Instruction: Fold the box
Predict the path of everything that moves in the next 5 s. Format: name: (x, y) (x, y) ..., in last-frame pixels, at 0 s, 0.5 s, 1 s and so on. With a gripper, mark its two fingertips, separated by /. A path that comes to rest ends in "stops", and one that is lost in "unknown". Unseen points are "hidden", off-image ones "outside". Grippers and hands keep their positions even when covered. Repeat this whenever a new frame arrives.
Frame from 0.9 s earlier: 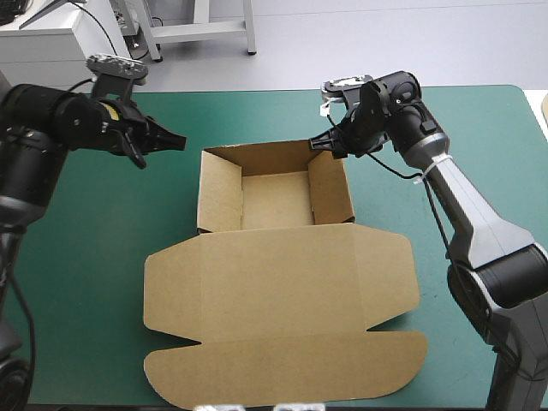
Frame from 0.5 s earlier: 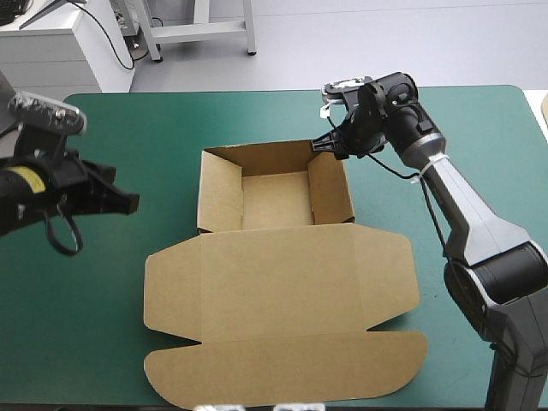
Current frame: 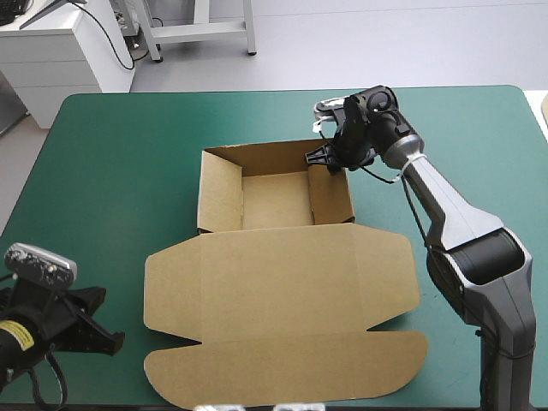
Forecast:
brown cardboard box: (282, 278) (282, 278) (303, 257) (344, 234) (454, 213) (473, 232) stops
left gripper: (104, 291)/(120, 338) (112, 345)/(129, 396) stops
right gripper: (331, 173)/(353, 170) (327, 185)/(349, 178) (357, 171)/(371, 167) (412, 158)/(418, 157) (546, 155)/(546, 157) (546, 164)/(546, 167) outside outside (461, 331)/(489, 296) (438, 390)/(462, 346) (437, 394)/(461, 348)

